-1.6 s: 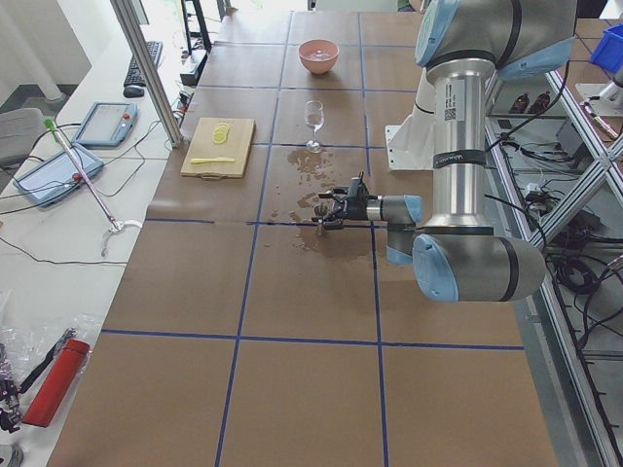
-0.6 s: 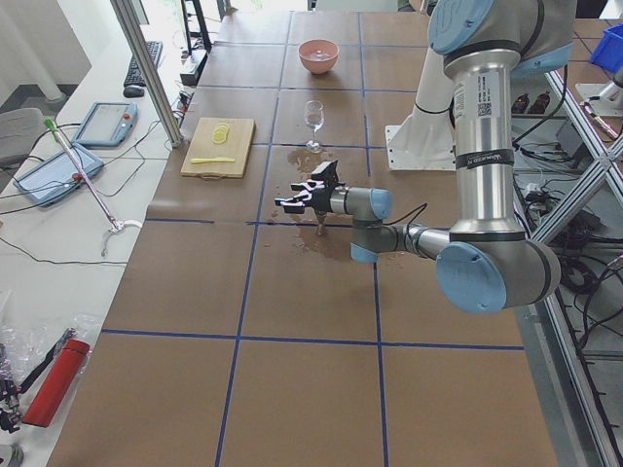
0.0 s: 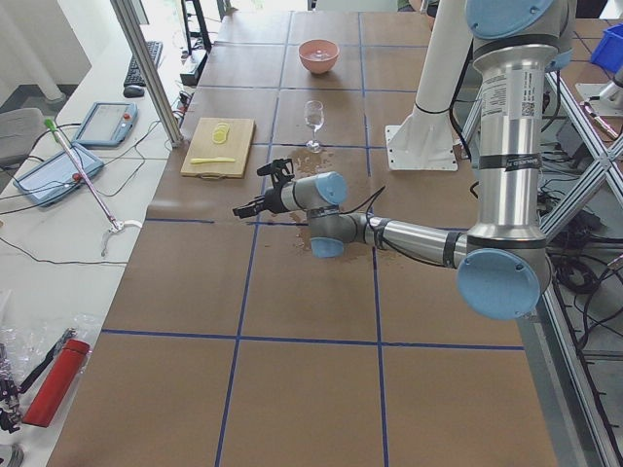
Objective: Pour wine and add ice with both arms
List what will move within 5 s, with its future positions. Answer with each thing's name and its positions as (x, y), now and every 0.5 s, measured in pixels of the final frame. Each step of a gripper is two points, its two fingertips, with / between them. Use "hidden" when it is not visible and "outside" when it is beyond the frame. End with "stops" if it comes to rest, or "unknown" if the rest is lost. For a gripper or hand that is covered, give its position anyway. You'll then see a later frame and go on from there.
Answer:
robot's left gripper: (232, 214)/(253, 203) (203, 252)/(224, 233) (207, 312)/(225, 287) (268, 346)/(276, 311) (289, 344)/(295, 308) (287, 340)/(293, 305) stops
robot's right gripper: (312, 10)/(308, 2) (312, 10)/(308, 2) (312, 10)/(308, 2) (312, 9)/(308, 1) (310, 15)/(307, 8) (308, 38)/(306, 30) (315, 50)/(312, 41) (317, 54)/(315, 47) (318, 56)/(316, 50) (319, 58)/(317, 54) (318, 57)/(318, 55)

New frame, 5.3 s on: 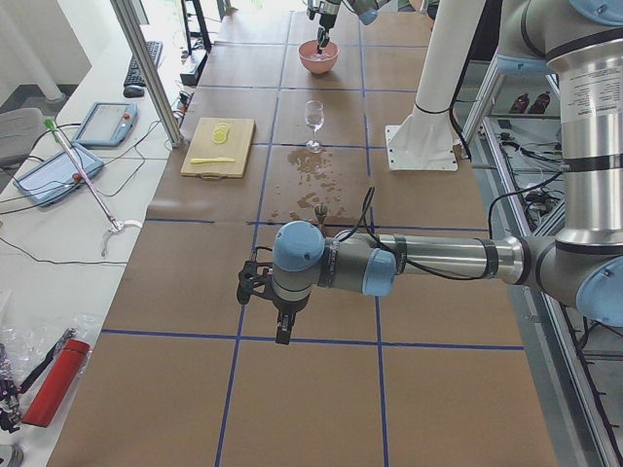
clear ice cube: (319, 54) (311, 44) (305, 45) (305, 60) (310, 81) (312, 91) (315, 101) (315, 108) (315, 115) (314, 121) (314, 122)
robot's right gripper: (318, 56)/(317, 54) (313, 45)/(312, 43) (302, 44)/(301, 43) (305, 65)/(305, 63) (309, 89)/(309, 87) (311, 101)/(311, 99) (313, 105)/(313, 100) (314, 105)/(314, 92) (297, 83)/(297, 71) (290, 49)/(286, 37) (298, 19)/(291, 9)

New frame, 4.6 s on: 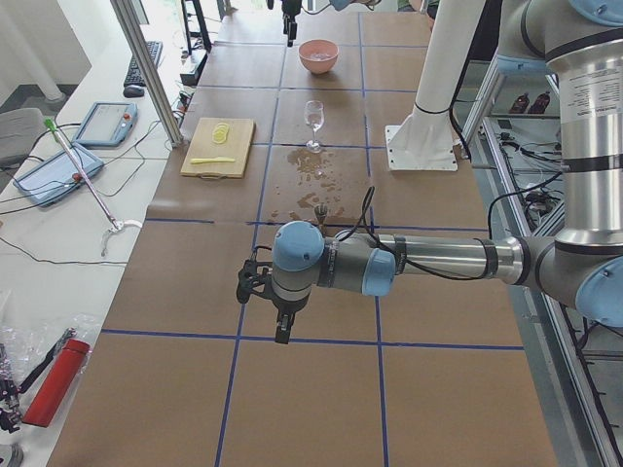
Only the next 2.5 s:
robot's left gripper: (283, 336)/(290, 300) (284, 337)/(291, 301) (284, 337)/(291, 302) (287, 337)/(294, 302) (295, 341)/(303, 307) (296, 342)/(304, 307)
robot's right gripper: (290, 44)/(285, 32) (301, 17)/(294, 6) (324, 10)/(321, 0) stops

